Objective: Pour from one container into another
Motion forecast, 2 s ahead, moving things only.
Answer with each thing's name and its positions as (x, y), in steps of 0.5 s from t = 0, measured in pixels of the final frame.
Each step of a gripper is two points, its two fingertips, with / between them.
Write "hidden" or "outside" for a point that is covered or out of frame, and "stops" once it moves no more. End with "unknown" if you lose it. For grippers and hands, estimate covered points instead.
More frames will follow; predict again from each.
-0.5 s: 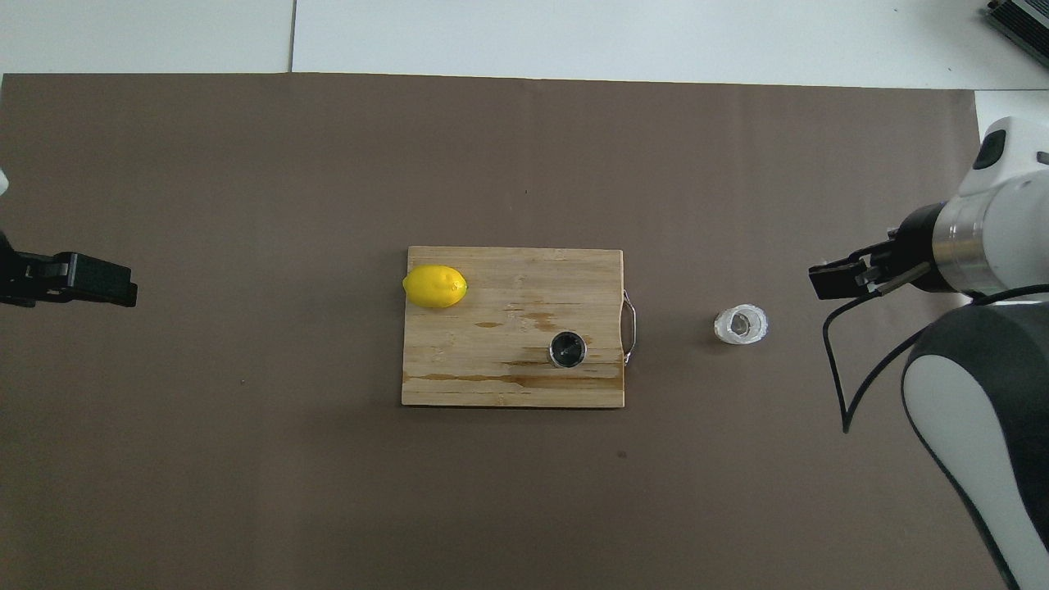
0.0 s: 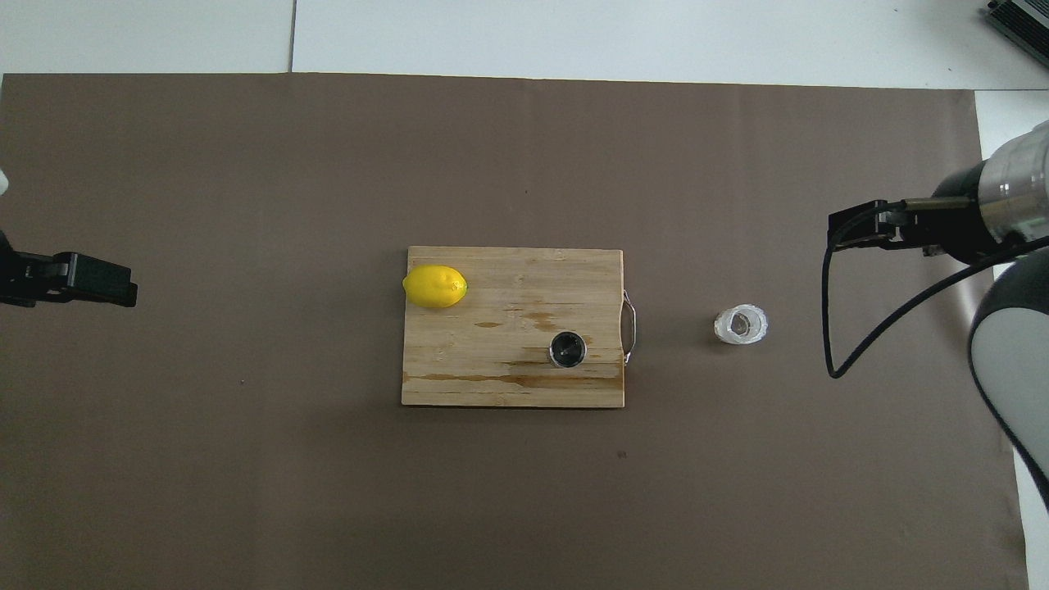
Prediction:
robot's right gripper: (926, 245)/(837, 241) (962, 289)/(870, 277) (962, 296)/(873, 282) stops

